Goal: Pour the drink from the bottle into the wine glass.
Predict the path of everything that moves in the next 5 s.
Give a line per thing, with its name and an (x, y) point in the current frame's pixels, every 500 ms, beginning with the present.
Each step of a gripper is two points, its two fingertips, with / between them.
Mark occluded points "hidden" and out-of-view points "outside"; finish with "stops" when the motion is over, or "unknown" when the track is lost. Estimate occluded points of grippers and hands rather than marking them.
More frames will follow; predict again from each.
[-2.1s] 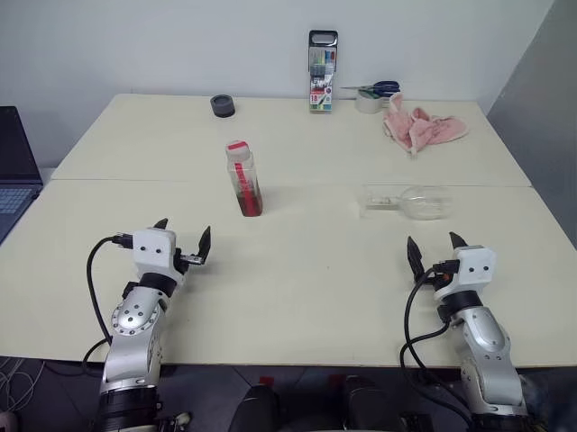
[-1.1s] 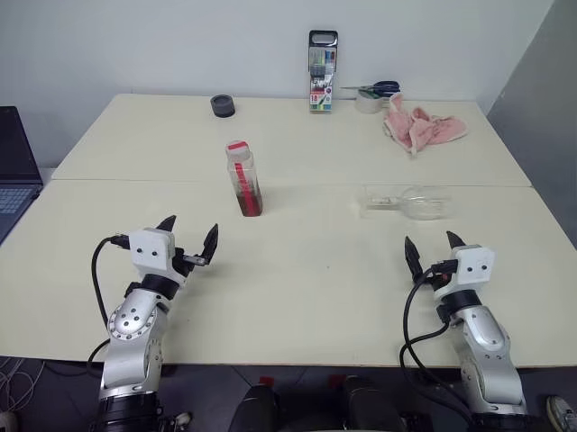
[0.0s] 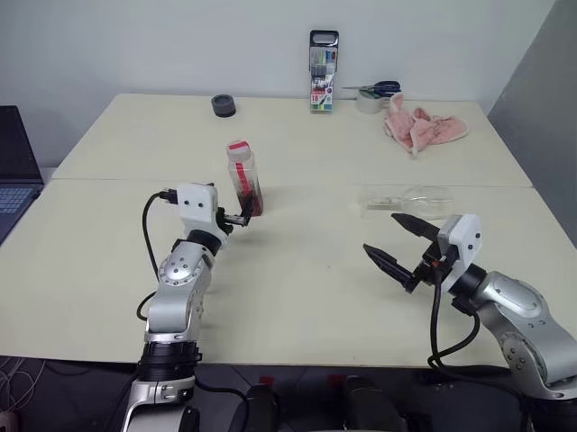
clear drink bottle with red tape: (245, 183) (247, 182) (247, 182) (247, 182) (248, 183) (254, 192) (307, 210) (323, 219) (325, 225) (321, 226) (318, 219)
white bottle cap with red tape: (237, 149) (240, 148) (240, 148) (240, 148) (241, 149) (251, 160) (308, 177) (325, 184) (328, 192) (326, 195) (322, 187)
left gripper: (213, 184)/(252, 192) (221, 182)/(261, 188) (218, 168)/(263, 173) (219, 158)/(263, 162) (231, 160)/(261, 162) (241, 169)/(269, 173) (309, 186)/(329, 198) (331, 196)/(346, 212) (338, 204)/(348, 222) (336, 203)/(345, 224) (330, 197)/(340, 215)
right gripper: (363, 244)/(390, 214) (362, 247)/(387, 214) (357, 249)/(379, 212) (357, 249)/(377, 211) (356, 246)/(376, 208) (348, 238)/(370, 201) (315, 211)/(344, 177) (306, 194)/(331, 170) (310, 197)/(326, 177) (316, 207)/(330, 175) (315, 195)/(344, 161)

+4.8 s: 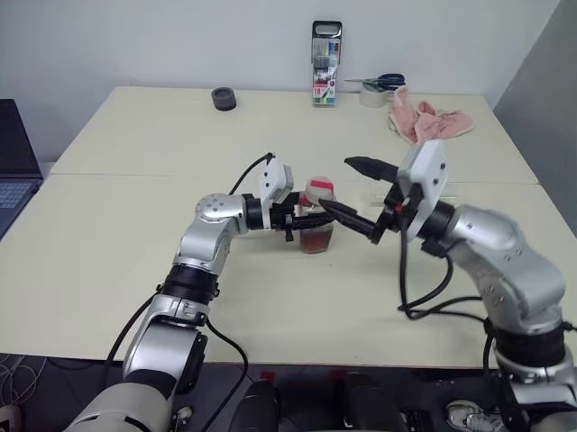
clear drink bottle with red tape: (316, 220) (320, 217) (320, 215) (317, 215) (315, 214) (316, 215) (316, 215) (314, 224) (304, 224) (303, 222) (303, 218)
white bottle cap with red tape: (320, 188) (325, 186) (325, 184) (322, 184) (318, 184) (321, 185) (322, 185) (321, 193) (309, 191) (309, 188) (306, 186)
left gripper: (329, 198)/(339, 216) (332, 196)/(342, 214) (332, 195)/(342, 213) (329, 194)/(339, 212) (326, 193)/(337, 211) (329, 194)/(340, 213) (329, 195)/(340, 215) (331, 203)/(338, 224) (322, 202)/(328, 223) (321, 199)/(327, 221) (320, 196)/(326, 217)
right gripper: (318, 200)/(344, 160) (310, 189)/(343, 163) (306, 186)/(334, 169) (307, 193)/(337, 171) (307, 200)/(339, 173) (304, 186)/(334, 167) (303, 183)/(326, 170) (304, 203)/(317, 178) (297, 203)/(323, 166) (296, 197)/(326, 159) (309, 196)/(339, 160)

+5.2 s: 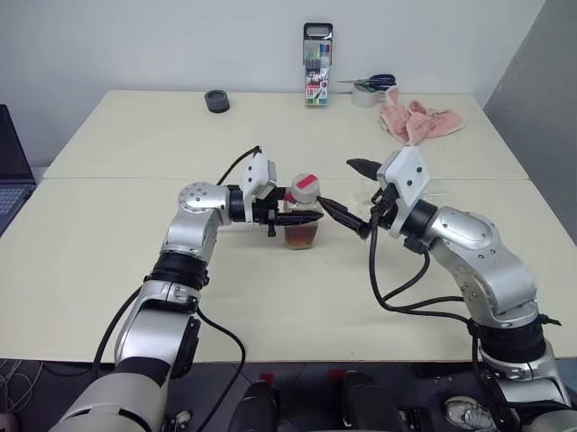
white bottle cap with red tape: (305, 185) (307, 186) (306, 188) (303, 191) (303, 190) (303, 188) (304, 187) (304, 189) (307, 190) (316, 182) (327, 174)
left gripper: (318, 194)/(325, 214) (320, 196)/(326, 216) (320, 198)/(325, 218) (316, 200)/(322, 221) (316, 201)/(321, 221) (316, 200)/(321, 221) (316, 200)/(322, 221) (317, 199)/(322, 221) (321, 200)/(326, 222) stops
right gripper: (316, 197)/(346, 162) (294, 193)/(324, 157) (297, 195)/(328, 158) (312, 208)/(341, 169) (291, 200)/(321, 161) (288, 194)/(319, 158) (292, 197)/(323, 162) (288, 203)/(318, 167) (284, 208)/(312, 173) (292, 193)/(316, 165) (304, 177)/(323, 157)

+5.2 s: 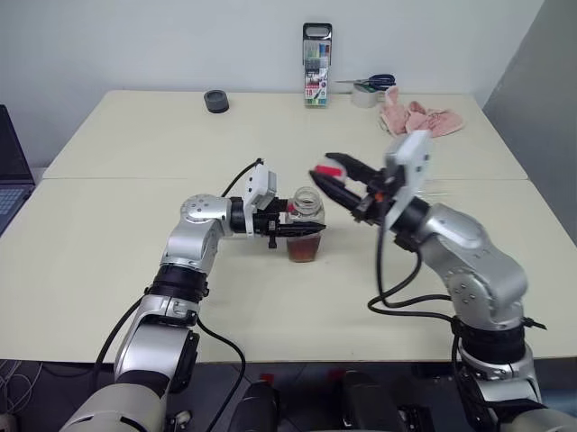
clear drink bottle with red tape: (305, 226) (263, 207) (212, 186) (182, 183) (178, 184) (178, 185) (178, 185) (175, 186) (169, 188) (163, 189) (161, 190)
white bottle cap with red tape: (330, 171) (368, 216) (383, 257) hidden (385, 258) hidden hidden hidden (380, 257) (375, 256) (374, 256)
clear wine glass: (407, 196) (405, 196) (405, 196) (407, 196) (407, 196) (407, 196) (407, 196) (405, 196) (401, 195) (396, 193) (386, 183)
left gripper: (319, 206)/(326, 227) (268, 185)/(283, 201) (205, 162)/(229, 171) (167, 158)/(195, 164) (157, 162)/(194, 169) (159, 184)/(199, 193) (173, 216)/(210, 226) (225, 223)/(249, 247) (269, 218)/(281, 253) stops
right gripper: (308, 171)/(325, 154) (340, 209)/(362, 190) (325, 237)/(351, 207) (278, 224)/(301, 189) (268, 227)/(290, 190) (272, 233)/(293, 197) (300, 239)/(326, 212) (351, 225)/(364, 206) (382, 205)/(379, 188) (376, 198)/(372, 180) (364, 194)/(360, 181)

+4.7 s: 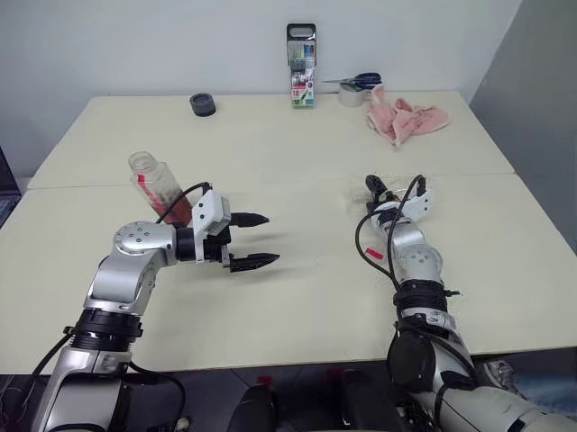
clear drink bottle with red tape: (161, 190) (160, 191) (162, 190) (162, 190) (167, 189) (167, 189) (167, 189) (167, 189) (169, 188) (177, 185) (177, 185)
clear wine glass: (395, 193) (380, 177) (336, 189) (300, 192) (275, 193) (277, 193) (279, 193) (279, 193) (281, 193) (287, 193) (287, 193)
left gripper: (270, 220)/(280, 256) (269, 219)/(281, 254) (247, 240)/(266, 268) (222, 232)/(249, 255) (208, 213)/(239, 236) (212, 201)/(243, 225) (215, 188)/(247, 214) (214, 191)/(246, 216) (182, 224)/(218, 236) (162, 210)/(199, 218) (159, 200)/(196, 210)
right gripper: (374, 195)/(371, 178) (358, 193)/(352, 183) (323, 204)/(336, 203) (289, 208)/(304, 206) (270, 210)/(284, 207) (268, 215)/(287, 205) (266, 221)/(290, 204) (275, 235)/(297, 209) (296, 273)/(312, 237) (288, 267)/(306, 228) (285, 266)/(303, 226)

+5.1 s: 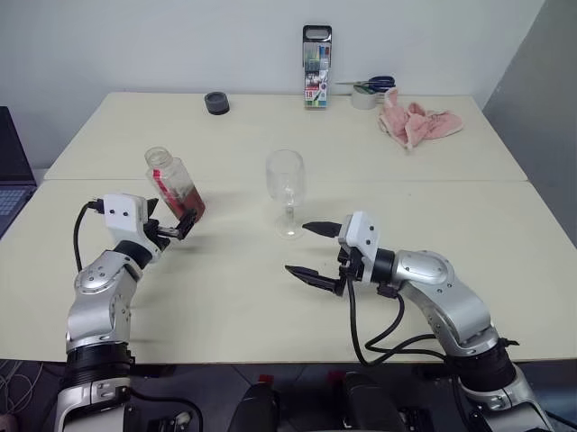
clear drink bottle with red tape: (177, 185) (177, 185) (175, 185) (200, 175) (225, 122) (236, 125) (243, 119) (244, 114) (243, 109) stops
left gripper: (159, 198)/(196, 209) (151, 188)/(189, 199) (165, 178)/(197, 188) (188, 171)/(215, 180) (219, 112)/(246, 129) (243, 107)/(247, 136) (248, 103)/(249, 133) (250, 98)/(247, 128) (249, 91)/(245, 123) (247, 88)/(243, 120) (250, 86)/(245, 119)
right gripper: (285, 266)/(302, 226) (283, 257)/(301, 217) (282, 254)/(301, 212) (298, 232)/(322, 191) (302, 221)/(329, 183) (300, 202)/(331, 166) (312, 206)/(340, 170) (313, 212)/(340, 174) (307, 213)/(334, 176) (302, 208)/(331, 171) (293, 212)/(324, 176)

